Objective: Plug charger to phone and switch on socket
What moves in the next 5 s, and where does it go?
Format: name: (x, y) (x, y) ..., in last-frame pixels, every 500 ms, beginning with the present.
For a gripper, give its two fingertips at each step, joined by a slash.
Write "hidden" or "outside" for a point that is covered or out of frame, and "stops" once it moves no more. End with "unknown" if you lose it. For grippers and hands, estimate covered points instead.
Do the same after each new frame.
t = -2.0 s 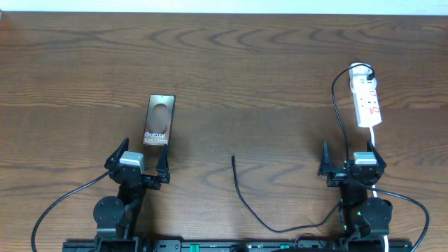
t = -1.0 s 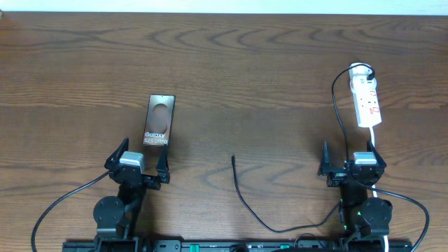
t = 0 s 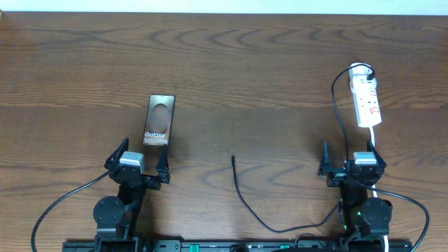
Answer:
robot's left gripper: (131, 141)/(166, 147) (131, 141)/(166, 147) (123, 108)/(161, 113) (138, 99)/(170, 99) (140, 104)/(172, 104) (136, 103)/(169, 102) (141, 114)/(171, 112) (142, 117)/(172, 116) (142, 118)/(172, 118) (144, 116)/(174, 117) (145, 120)/(174, 120)

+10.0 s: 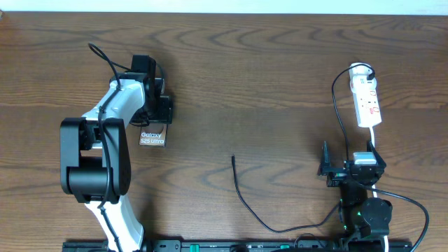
Galaxy smartphone: (154, 121) (154, 118) (151, 105) (143, 91) (130, 78) (132, 78) (131, 78) (130, 78) (123, 102) (128, 119) (145, 115)
robot's left gripper: (146, 119)/(168, 120) (146, 119)/(168, 120) (142, 97)/(166, 98) (152, 88)/(176, 86) (127, 85)/(132, 67) (133, 88)/(126, 61) (134, 88)/(124, 59) (134, 88)/(124, 59) (121, 112)/(119, 85) (118, 131)/(122, 105) (134, 124)/(141, 99)
robot's right gripper: (326, 142)/(366, 141) (326, 142)/(366, 141) (326, 142)/(366, 141) (326, 142)/(366, 141) (326, 142)/(366, 141) (326, 142)/(366, 141) (326, 142)/(366, 141) (326, 142)/(366, 141) (326, 142)/(366, 141) (319, 141)/(359, 135) (278, 88)/(301, 70)

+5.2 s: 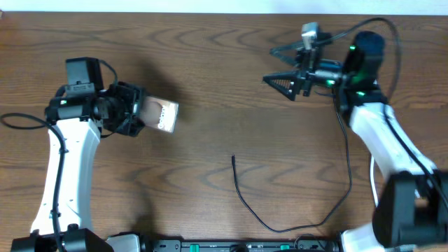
Galaxy smartphone: (152, 111) (164, 109) (174, 107) (176, 104) (184, 105) (190, 107) (193, 107) (193, 107) (193, 107) (204, 99) (219, 77)
robot's left gripper: (142, 120)/(147, 94) (164, 121)/(169, 97) (168, 117)/(172, 93) (172, 114)/(175, 89) (182, 116)/(181, 91) (189, 118)/(189, 93) (189, 118)/(190, 93) (189, 118)/(190, 93) (189, 118)/(189, 93) (193, 121)/(196, 90) (175, 87)/(182, 61)
robot's right gripper: (263, 78)/(268, 54) (206, 94)/(211, 95) (191, 99)/(202, 99) (193, 99)/(204, 98) (182, 105)/(197, 104) (187, 107)/(196, 107) (189, 107)/(194, 107) (191, 107)/(193, 107) (192, 107)/(192, 107) (203, 98)/(203, 98) (231, 78)/(231, 78)

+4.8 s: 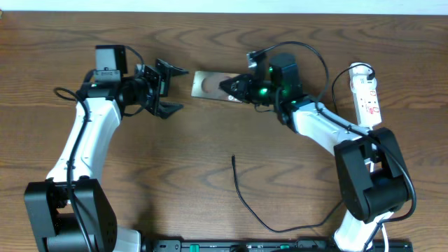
Galaxy smartphone: (218, 87) (221, 63) (197, 57) (188, 55) (187, 56) (186, 57) (185, 56) (184, 57) (146, 60) (121, 71) (122, 79)
robot's left gripper: (182, 102)/(187, 72) (170, 70)/(178, 46) (176, 54)/(186, 29) (170, 52)/(175, 25) (172, 45)/(174, 28) (174, 41)/(175, 33) (175, 39)/(175, 38) (175, 39)/(175, 38) (126, 39)/(126, 38) (116, 47)/(116, 46) (121, 51)/(121, 51)
robot's right gripper: (222, 85)/(222, 85) (228, 62)/(228, 62) (202, 57)/(202, 58) (193, 58)/(193, 58) (192, 59)/(192, 59) (191, 60)/(190, 60) (191, 59)/(191, 59) (192, 45)/(185, 75) (202, 40)/(196, 70) (208, 58)/(216, 75) (211, 75)/(240, 85)

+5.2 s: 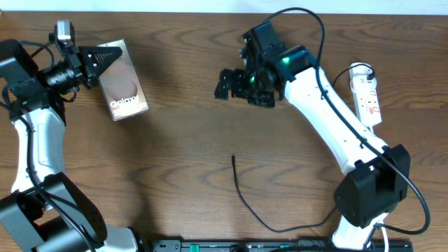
robot's right gripper: (216, 95)/(248, 101) (216, 134)/(250, 136) (214, 156)/(246, 155) (220, 167)/(249, 166) (224, 164)/(240, 164) (229, 164)/(235, 164) (232, 164)/(232, 164) (232, 166)/(232, 166) (231, 176)/(232, 176) (232, 179)/(232, 179) (231, 181)/(231, 181)

